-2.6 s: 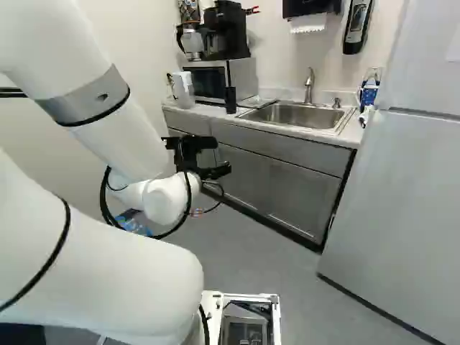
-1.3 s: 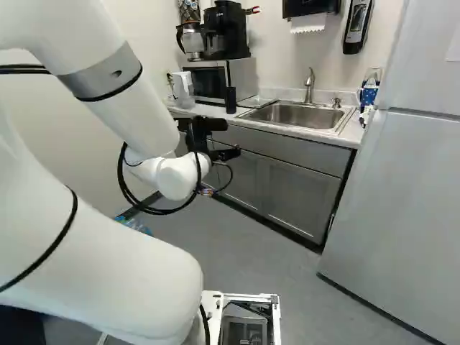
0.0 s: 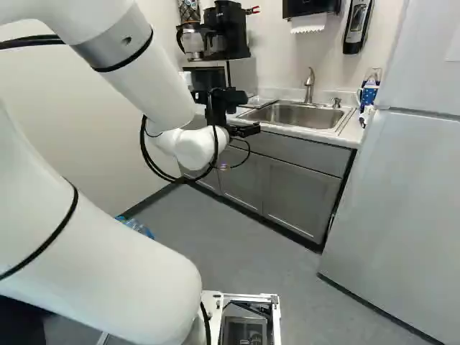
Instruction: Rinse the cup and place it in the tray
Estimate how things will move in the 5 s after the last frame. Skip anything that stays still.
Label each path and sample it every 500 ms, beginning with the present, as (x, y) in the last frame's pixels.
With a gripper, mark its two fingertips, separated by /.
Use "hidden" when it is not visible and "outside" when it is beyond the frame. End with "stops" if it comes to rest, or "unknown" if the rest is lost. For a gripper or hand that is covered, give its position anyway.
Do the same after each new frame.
black robot gripper: (219, 124)/(258, 127) (228, 119)/(266, 122) (235, 115)/(272, 118) (238, 109)/(275, 112) (239, 102)/(277, 105) (242, 95)/(279, 98) (246, 88)/(282, 90) (249, 80)/(285, 83) (251, 73)/(287, 76) (252, 67)/(289, 70) (253, 60)/(291, 63)

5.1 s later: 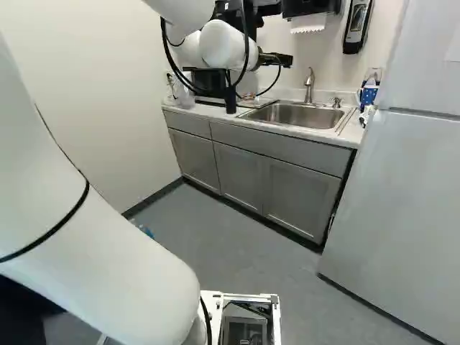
dark blue cup: (231, 100) (227, 102) (224, 104) (220, 106) (216, 108) (211, 110) (209, 112) (206, 114) (202, 117) (198, 119) (196, 119)

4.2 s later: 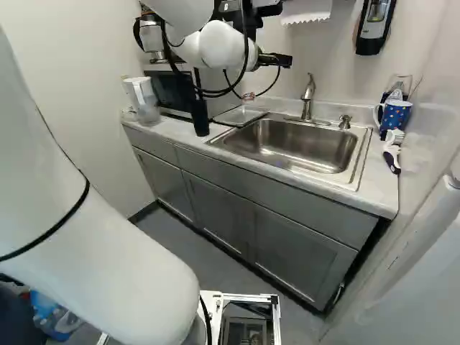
black robot gripper: (254, 59)/(291, 62) (254, 59)/(291, 62) (254, 59)/(291, 62) (254, 59)/(291, 62) (255, 59)/(292, 62) (259, 60)/(294, 63) (263, 62)/(297, 64) (266, 66)/(299, 69) (270, 70)/(302, 73) (274, 73)/(305, 76) (276, 74)/(306, 76)

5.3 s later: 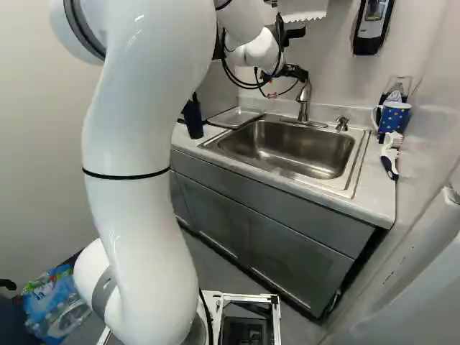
black robot gripper: (277, 73)/(307, 76) (278, 71)/(308, 74) (280, 68)/(310, 71) (278, 67)/(309, 70) (270, 68)/(302, 71) (260, 76)/(294, 78) (252, 92)/(288, 93) (253, 106)/(290, 109) (254, 117)/(293, 122) (252, 119)/(292, 124) (238, 118)/(280, 124)

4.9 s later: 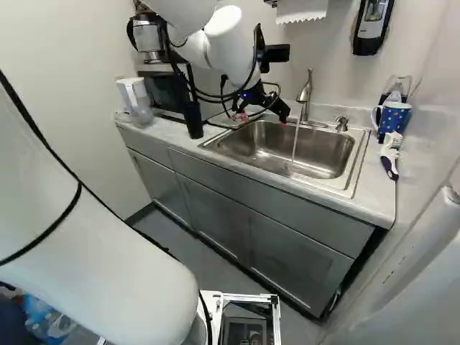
black robot gripper: (241, 118)/(283, 124) (225, 119)/(269, 124) (211, 119)/(256, 123) (197, 119)/(243, 121) (183, 120)/(230, 122) (172, 122)/(218, 121) (167, 120)/(212, 119) (168, 118)/(211, 116) (169, 119)/(212, 116) (170, 119)/(212, 115) (170, 116)/(212, 112)

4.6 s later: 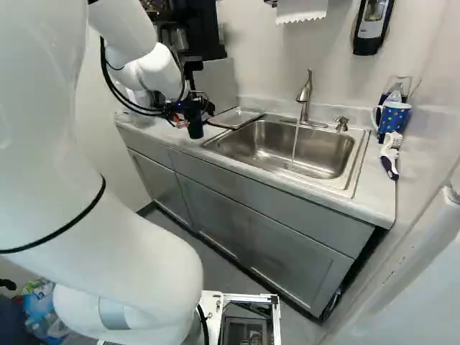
black robot gripper: (170, 119)/(212, 114) (170, 115)/(212, 111) (171, 113)/(212, 110) (171, 112)/(212, 109) (172, 114)/(212, 111) (174, 117)/(213, 115) (175, 120)/(214, 119) (176, 121)/(214, 121) (177, 121)/(214, 120) (177, 120)/(214, 119) (181, 119)/(210, 119)

